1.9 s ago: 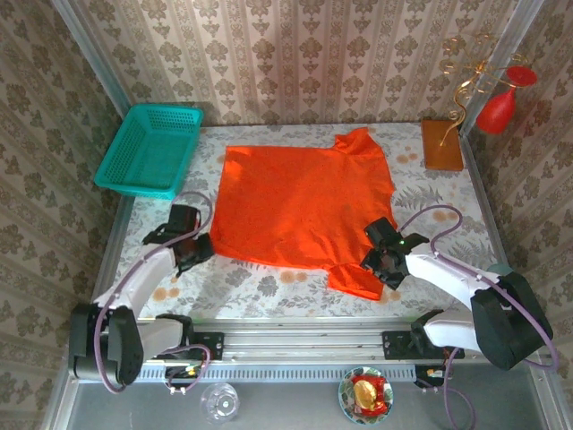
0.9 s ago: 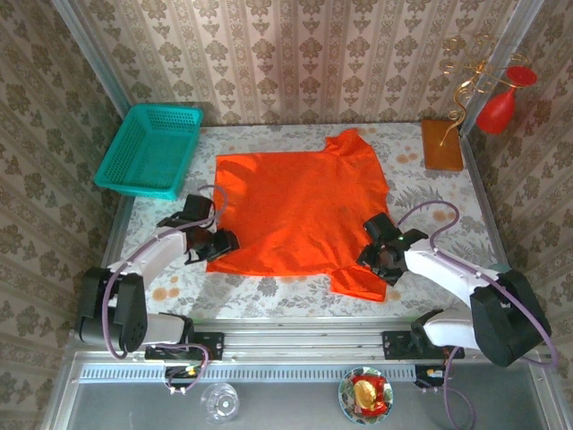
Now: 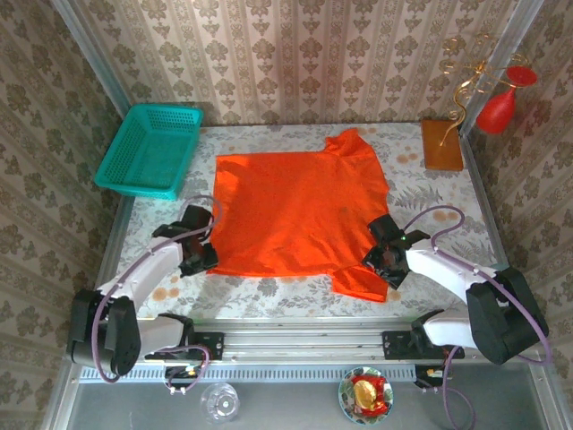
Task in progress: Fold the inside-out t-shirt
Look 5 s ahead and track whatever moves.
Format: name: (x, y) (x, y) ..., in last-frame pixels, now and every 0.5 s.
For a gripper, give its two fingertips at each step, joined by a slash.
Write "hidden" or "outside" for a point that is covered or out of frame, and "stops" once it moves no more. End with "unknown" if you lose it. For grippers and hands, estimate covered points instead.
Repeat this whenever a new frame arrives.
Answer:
robot's left gripper: (201, 267)/(209, 264) (205, 273)/(214, 270) (207, 268)/(215, 267) (205, 261)/(217, 260) (206, 259)/(216, 257) (210, 258)/(212, 258) (201, 282)/(204, 280) (203, 265)/(209, 260) (209, 276)/(218, 269) (202, 270)/(211, 262) (201, 265)/(210, 258)
robot's right gripper: (371, 266)/(388, 279) (370, 266)/(388, 279) (370, 266)/(388, 280) (370, 267)/(388, 280) (370, 267)/(388, 280) (370, 267)/(388, 280) (370, 267)/(388, 280) (363, 255)/(382, 267) (365, 262)/(382, 274) (383, 281)/(395, 291) (380, 300)/(389, 309)

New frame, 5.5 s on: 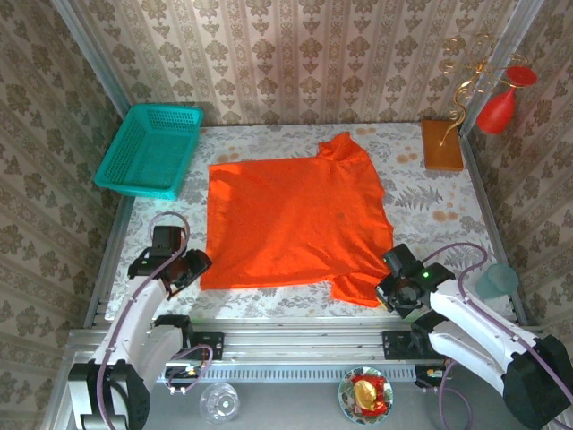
orange t-shirt: (302, 223) (302, 223) (302, 223) (302, 223) (304, 224) (306, 225) (305, 219) (302, 213) stops
robot's left gripper: (197, 271)/(206, 263) (197, 289)/(205, 282) (201, 285)/(206, 282) (201, 289)/(208, 283) (203, 288)/(203, 288) (200, 276)/(200, 276) (199, 253)/(199, 253) (202, 239)/(202, 239) (202, 238)/(203, 238) (200, 232)/(204, 231) (206, 234)/(207, 234)
robot's right gripper: (381, 300)/(382, 301) (379, 293)/(379, 293) (380, 292)/(381, 292) (382, 292)/(382, 292) (385, 289)/(385, 289) (393, 291)/(393, 291) (379, 246)/(379, 246) (380, 224)/(380, 224) (377, 214)/(377, 214) stops

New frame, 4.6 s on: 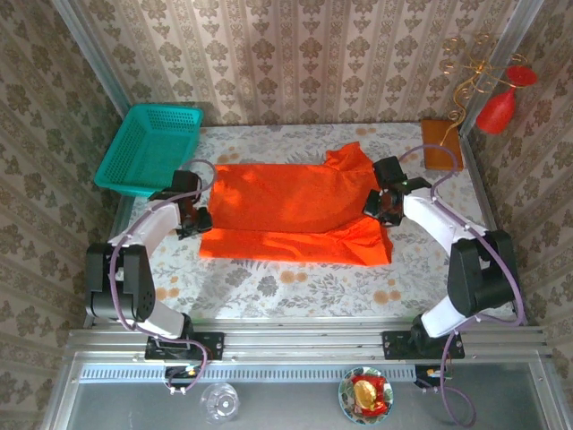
orange t-shirt: (301, 210) (301, 210) (301, 210) (301, 210) (301, 211) (301, 211) (302, 216) (304, 220) stops
robot's left gripper: (197, 229)/(204, 228) (209, 242)/(210, 242) (210, 252)/(210, 252) (208, 251)/(209, 250) (206, 254)/(207, 254) (205, 250)/(208, 249) (214, 245)/(215, 245) (213, 261)/(217, 260) (218, 250)/(223, 247) (230, 244)/(234, 242) (285, 228)/(289, 228)
robot's right gripper: (375, 214)/(375, 214) (374, 214)/(374, 215) (372, 214)/(372, 214) (367, 212)/(381, 217) (362, 244)/(384, 254) (366, 237)/(393, 250) (355, 237)/(380, 251) (365, 247)/(391, 263) (329, 239)/(351, 256) (305, 204)/(323, 221) (346, 218)/(366, 233)

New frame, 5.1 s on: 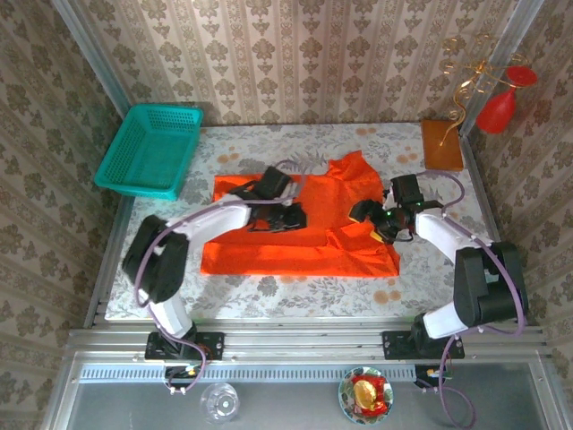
robot's left gripper: (303, 226)/(305, 225) (340, 236)/(340, 236) (337, 239)/(338, 239) (338, 238)/(338, 238) (302, 223)/(303, 223) (244, 246)/(246, 245) (223, 267)/(224, 266) (216, 279)/(218, 279) (207, 245)/(210, 244) (204, 212)/(207, 211) (202, 207)/(206, 206)
robot's right gripper: (351, 218)/(370, 233) (354, 216)/(368, 229) (360, 220)/(375, 232) (363, 236)/(378, 249) (377, 246)/(394, 260) (380, 256)/(398, 271) (383, 257)/(401, 271) (395, 271)/(413, 288) (386, 246)/(403, 259) (357, 200)/(368, 209) (369, 209)/(381, 219)

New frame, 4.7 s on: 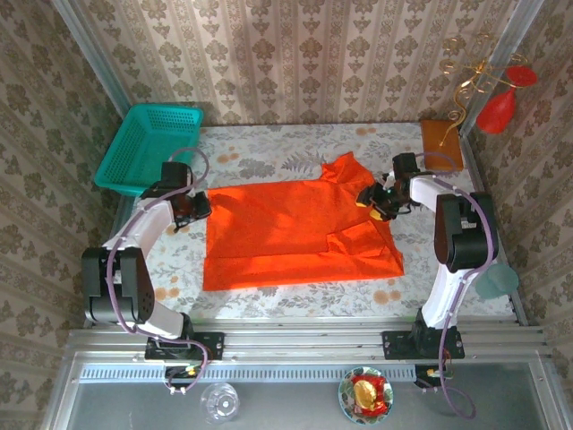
robot's left gripper: (203, 212)/(206, 210) (206, 199)/(210, 197) (219, 184)/(225, 184) (221, 192)/(227, 191) (224, 193)/(230, 191) (221, 192)/(227, 191) (219, 191)/(226, 189) (221, 191)/(225, 190) (220, 188)/(224, 187) (223, 186)/(223, 186) (221, 184)/(221, 184)
robot's right gripper: (359, 204)/(370, 213) (374, 214)/(387, 224) (375, 202)/(388, 212) (374, 198)/(387, 208) (373, 198)/(385, 208) (370, 200)/(383, 210) (369, 200)/(382, 210) (369, 200)/(381, 210) (367, 201)/(380, 210) (367, 201)/(379, 211) (364, 210)/(377, 220)

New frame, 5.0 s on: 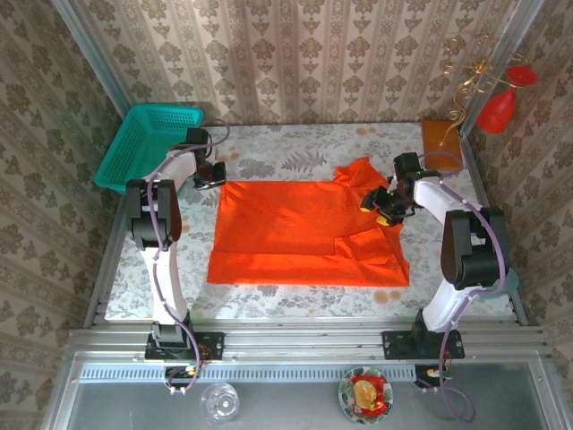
robot's right gripper: (364, 210)/(377, 219) (364, 211)/(377, 220) (364, 201)/(378, 210) (364, 203)/(377, 212) (363, 200)/(376, 208) (363, 175)/(377, 180) (362, 158)/(373, 159) (364, 164)/(371, 164) (371, 163)/(371, 163) (375, 157)/(376, 157) (359, 181)/(370, 182)

